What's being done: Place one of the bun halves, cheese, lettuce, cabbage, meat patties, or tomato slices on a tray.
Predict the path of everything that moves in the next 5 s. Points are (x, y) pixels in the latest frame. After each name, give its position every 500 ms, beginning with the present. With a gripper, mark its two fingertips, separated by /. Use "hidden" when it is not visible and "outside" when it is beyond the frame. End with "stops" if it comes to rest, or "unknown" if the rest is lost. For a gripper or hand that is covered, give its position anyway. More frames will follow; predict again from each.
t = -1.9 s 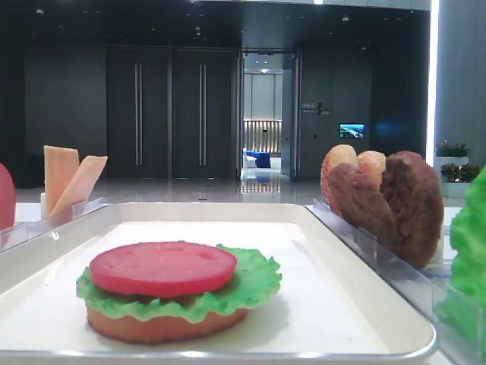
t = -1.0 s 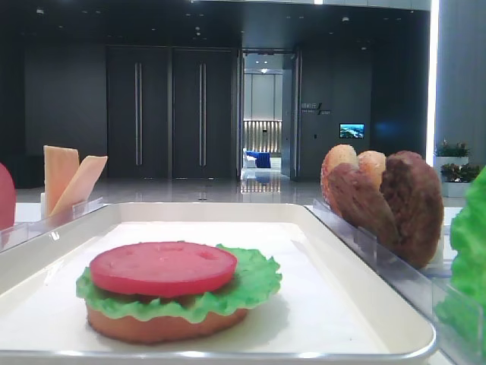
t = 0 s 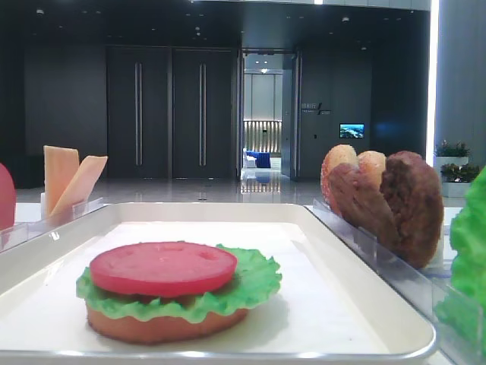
robot's right gripper: outside outside outside outside outside outside (452, 18)/outside (360, 68)/(406, 75) (319, 99)/(363, 99) (299, 119)/(344, 117) (304, 118)/(347, 113)

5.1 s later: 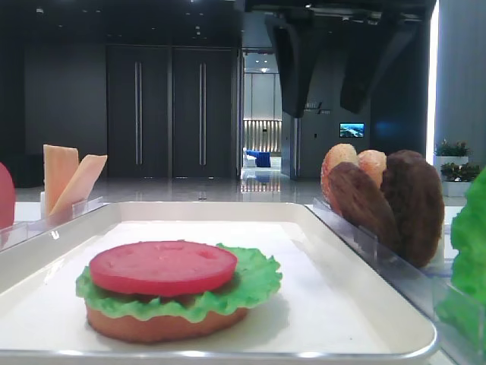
brown meat patty: (364, 208) (364, 208) (364, 208) (364, 208) (364, 208) (362, 206) (361, 188) (360, 170) (377, 106) (400, 24) (365, 1)
robot's right gripper: (299, 116)/(342, 112) (301, 114)/(344, 109) (314, 127)/(357, 120) (319, 168)/(360, 158) (312, 185)/(353, 175) (321, 190)/(352, 181) (336, 187)/(350, 183) (341, 181)/(352, 177) (325, 58)/(337, 57) outside outside

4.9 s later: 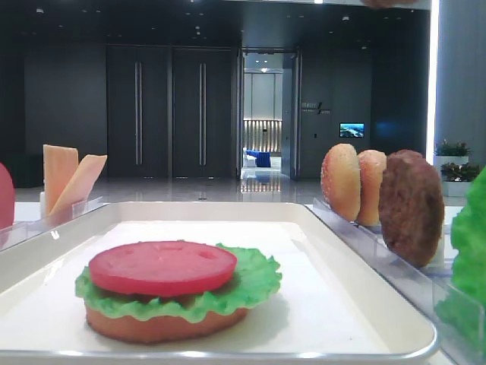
brown meat patty: (387, 1) (246, 3) (153, 44) (121, 108) (121, 152) (129, 179) (137, 188) (138, 190) (136, 196) (137, 198) (145, 200)
robot's right gripper: outside outside outside (131, 30)/(150, 47) (122, 82)/(139, 96) (130, 126)/(147, 138) (139, 127)/(155, 137) (133, 120)/(149, 131) (140, 142)/(156, 152) (141, 142)/(157, 151) (131, 135)/(166, 157)

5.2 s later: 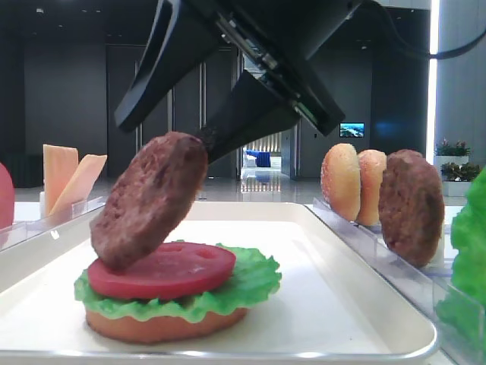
brown meat patty: (149, 201) (160, 207) (168, 220) (175, 233) (183, 246) stops
robot's right gripper: (124, 131)/(172, 161) (116, 130)/(185, 171) (168, 165)/(234, 189) (212, 143)/(269, 157) (324, 80)/(360, 87) outside outside stops

